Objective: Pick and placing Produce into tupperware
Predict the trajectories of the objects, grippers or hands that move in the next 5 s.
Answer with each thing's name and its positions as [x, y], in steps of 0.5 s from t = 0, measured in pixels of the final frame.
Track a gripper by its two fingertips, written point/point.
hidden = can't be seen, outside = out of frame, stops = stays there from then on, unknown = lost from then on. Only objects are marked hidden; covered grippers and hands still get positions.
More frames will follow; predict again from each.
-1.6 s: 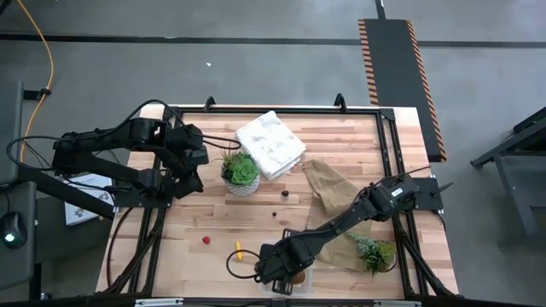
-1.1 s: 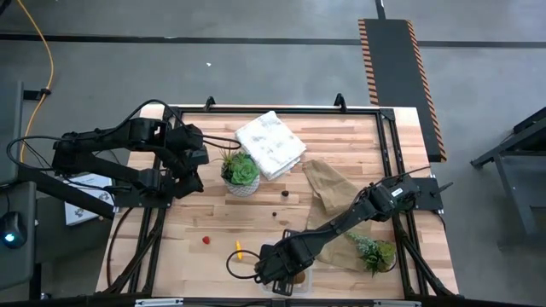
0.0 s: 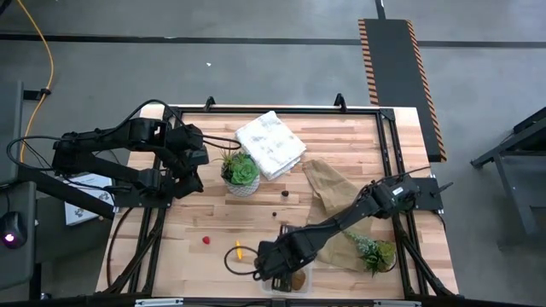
robot's left gripper: [201, 188]/[202, 191] [201, 188]/[202, 191] [203, 187]/[204, 190] [208, 182]/[208, 185] [209, 176]/[209, 180] [215, 173]/[216, 177] stops
robot's right gripper: [278, 269]/[281, 253] [268, 246]/[272, 229] [284, 209]/[288, 193] [289, 166]/[291, 150] [311, 144]/[315, 130] [312, 170]/[316, 158] [294, 163]/[298, 152] [289, 186]/[290, 174] [288, 194]/[288, 181] [286, 191]/[286, 180] [283, 193]/[283, 182]

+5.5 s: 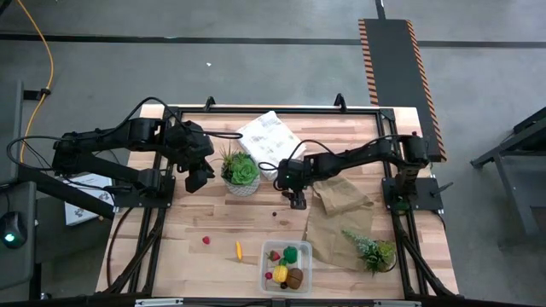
robot's right gripper: [287, 197]/[286, 186] [286, 198]/[286, 188] [285, 200]/[284, 189] [285, 200]/[284, 189] [285, 200]/[284, 189] [284, 199]/[284, 189] [286, 198]/[285, 191] [285, 197]/[285, 192] [280, 196]/[280, 192] [281, 201]/[281, 197] [281, 207]/[281, 203]

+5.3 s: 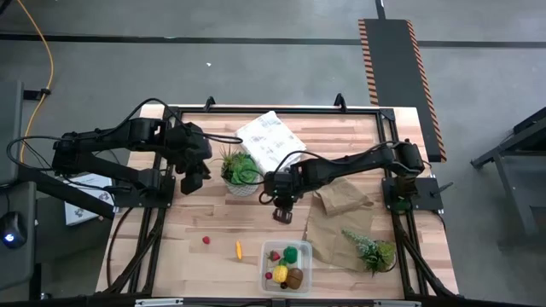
robot's left gripper: [209, 174]/[210, 178] [208, 174]/[208, 178] [207, 175]/[207, 179] [207, 175]/[207, 179] [207, 175]/[207, 179] [206, 176]/[206, 180] [206, 177]/[206, 181] [206, 186]/[205, 190] [210, 179]/[209, 183] [204, 179]/[203, 182] [199, 200]/[198, 203]
robot's right gripper: [277, 205]/[278, 201] [273, 219]/[276, 216] [272, 249]/[275, 246] [276, 256]/[278, 254] [279, 263]/[282, 261] [277, 263]/[280, 260] [279, 262]/[282, 259] [274, 262]/[282, 257] [268, 238]/[276, 233] [280, 206]/[287, 200] [302, 178]/[310, 172]

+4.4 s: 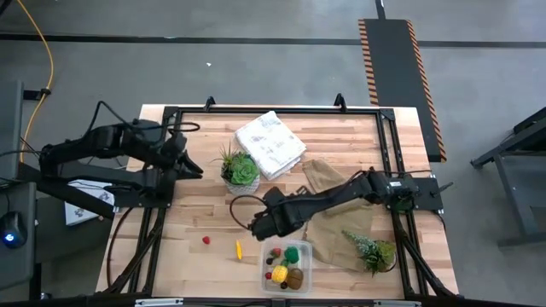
robot's left gripper: [203, 173]/[203, 177] [199, 195]/[198, 199] [195, 227]/[193, 231] [196, 231]/[194, 236] [197, 233]/[195, 237] [202, 234]/[199, 238] [205, 231]/[198, 241] [208, 231]/[199, 242] [210, 234]/[201, 244] [209, 236]/[202, 244] [207, 243]/[204, 247]
robot's right gripper: [281, 211]/[287, 205] [294, 181]/[302, 175] [305, 187]/[312, 183] [315, 194]/[321, 188] [311, 201]/[317, 196] [305, 205]/[312, 201] stops

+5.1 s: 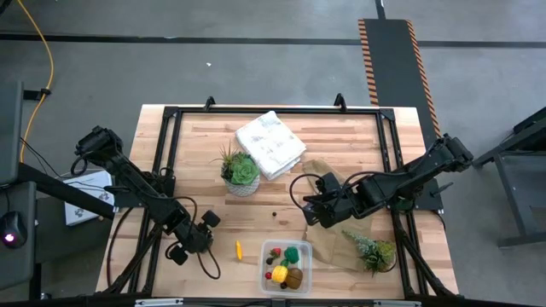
red raspberry: hidden [229, 246] [246, 249] [269, 252] [274, 246] [281, 240] [277, 250] hidden [277, 260] stops
robot's left gripper: [209, 244]/[205, 249] [223, 246]/[221, 251] [253, 241]/[251, 246] [268, 250]/[266, 256] [275, 238]/[274, 243] [280, 240]/[278, 245] [277, 247]/[275, 252] [276, 248]/[274, 253] [276, 248]/[274, 256] [264, 247]/[263, 252] [248, 239]/[247, 240]
robot's right gripper: [308, 204]/[315, 200] [309, 205]/[315, 199] [310, 207]/[314, 199] [309, 192]/[314, 184] [330, 179]/[334, 171] [333, 177]/[337, 169] [335, 177]/[339, 168] [335, 176]/[339, 168] [335, 176]/[339, 168] [335, 176]/[339, 168] [337, 183]/[340, 174]

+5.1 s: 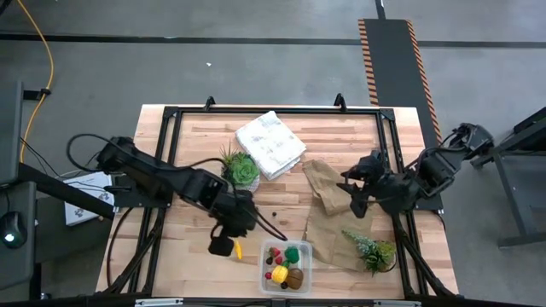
robot's left gripper: [245, 235]/[245, 237] [230, 228]/[230, 228] [223, 223]/[222, 224] [229, 216]/[229, 216] [235, 208]/[235, 208] [237, 198]/[237, 198] [238, 187]/[238, 188] [234, 187]/[234, 187] stops
robot's right gripper: [336, 184]/[340, 175] [328, 188]/[333, 180] [295, 207]/[299, 203] [290, 183]/[294, 177] [310, 181]/[311, 176] [318, 172]/[319, 166] [313, 181]/[313, 174] [311, 183]/[311, 177] [304, 186]/[303, 180] [295, 211]/[293, 205] [290, 219]/[287, 213]

